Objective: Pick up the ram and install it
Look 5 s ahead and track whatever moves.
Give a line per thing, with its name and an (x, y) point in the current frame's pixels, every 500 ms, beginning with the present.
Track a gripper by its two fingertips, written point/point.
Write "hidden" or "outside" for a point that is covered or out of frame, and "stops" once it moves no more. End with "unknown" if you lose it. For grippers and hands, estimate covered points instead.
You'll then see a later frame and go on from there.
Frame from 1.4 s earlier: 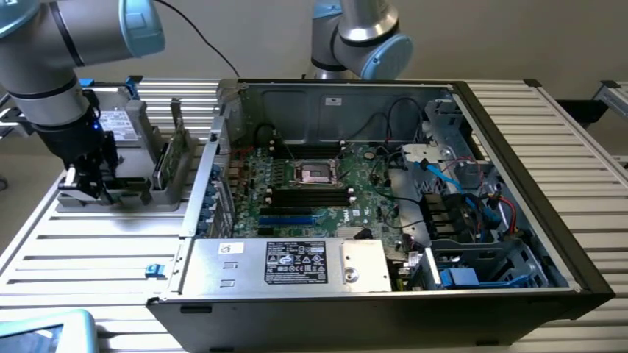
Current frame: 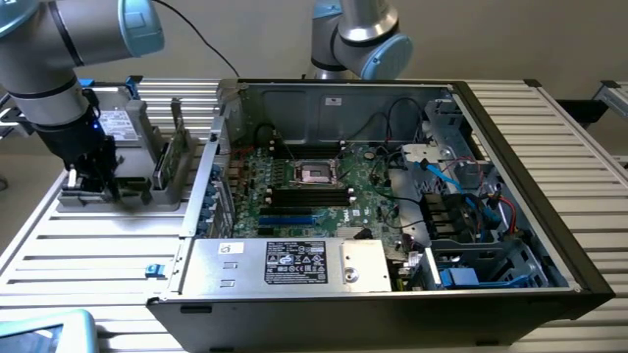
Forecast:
green RAM stick: (101, 196) (99, 192) (97, 188) (94, 183) (91, 178) (88, 173) (85, 168) (80, 161) (74, 152) (70, 145) (71, 139)
gripper: (111, 195)/(110, 197) (109, 191)/(108, 192) (107, 186)/(106, 188) (105, 182)/(104, 184) (102, 178)/(101, 179) (99, 173)/(98, 175) (97, 169)/(97, 171) (92, 161)/(91, 162) (86, 150)/(85, 152) (83, 143)/(82, 145) (85, 138)/(84, 140)

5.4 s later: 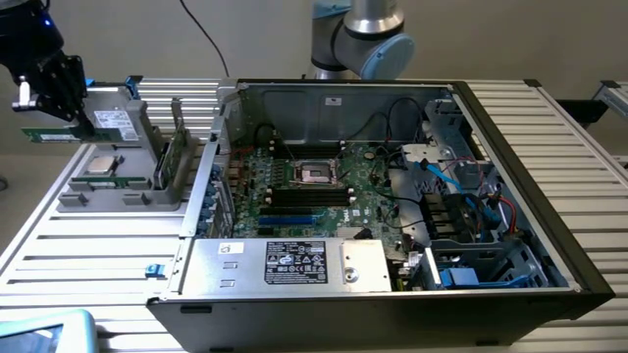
green RAM stick: (73, 134) (76, 127) (80, 119) (85, 111) (97, 104) (111, 99) (126, 97) (143, 96) (161, 96) (180, 96) (196, 96)
gripper: (87, 133)/(86, 135) (91, 126)/(90, 128) (95, 118)/(94, 120) (102, 109)/(101, 111) (112, 101)/(111, 103) (127, 97)/(126, 98) (143, 95)/(142, 97) (160, 95)/(159, 96) (177, 94)/(177, 96) (194, 94)/(194, 96) (212, 94)/(211, 96)

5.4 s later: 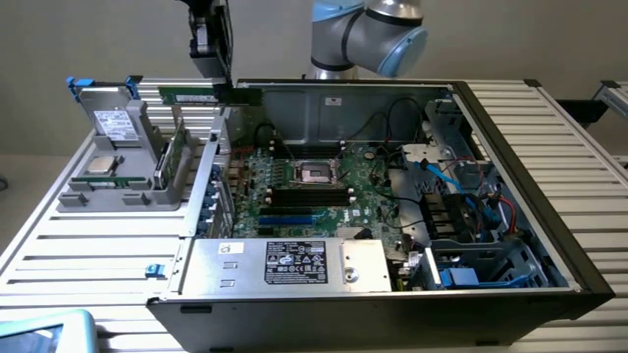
green RAM stick: (210, 96) (227, 96) (244, 95) (260, 95) (273, 94) (286, 93) (298, 93) (308, 94) stops
gripper: (225, 94)/(225, 96) (243, 94)/(242, 96) (259, 93)/(259, 95) (274, 93)/(274, 94) (287, 91)/(287, 93) (299, 90)/(299, 92) (311, 90)/(312, 92) (320, 91)/(321, 93) stops

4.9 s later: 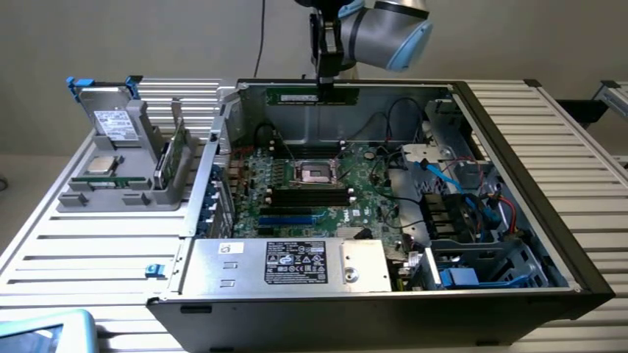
green RAM stick: (312, 96) (312, 98) (312, 101) (312, 103) (312, 105) (312, 109) (312, 114) (312, 119) (312, 125) (312, 129) (312, 135)
gripper: (325, 93)/(325, 95) (325, 93)/(325, 95) (325, 94)/(325, 95) (325, 96)/(325, 98) (325, 101)/(325, 103) (324, 107)/(325, 108) (324, 112)/(325, 114) (324, 118)/(325, 119) (324, 122)/(324, 124) (324, 127)/(324, 129) (323, 133)/(324, 135)

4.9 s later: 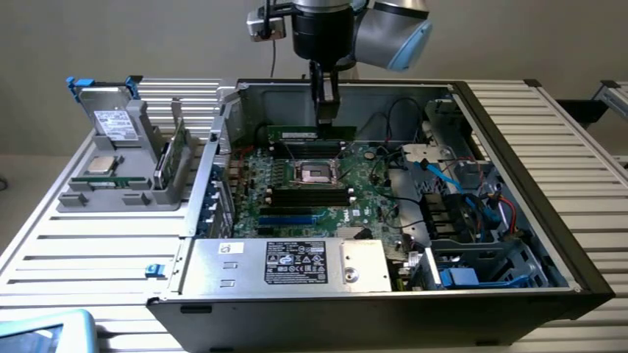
green RAM stick: (312, 133) (312, 142) (312, 147) (312, 150) (312, 151) (312, 154) (312, 158) (311, 162) (311, 167) (311, 171) (311, 176)
gripper: (324, 132)/(324, 133) (324, 140)/(324, 141) (323, 145)/(324, 147) (323, 149)/(323, 151) (323, 149)/(323, 151) (323, 152)/(323, 154) (322, 156)/(323, 158) (322, 161)/(322, 162) (322, 164)/(322, 166) (322, 169)/(322, 170) (322, 174)/(322, 176)

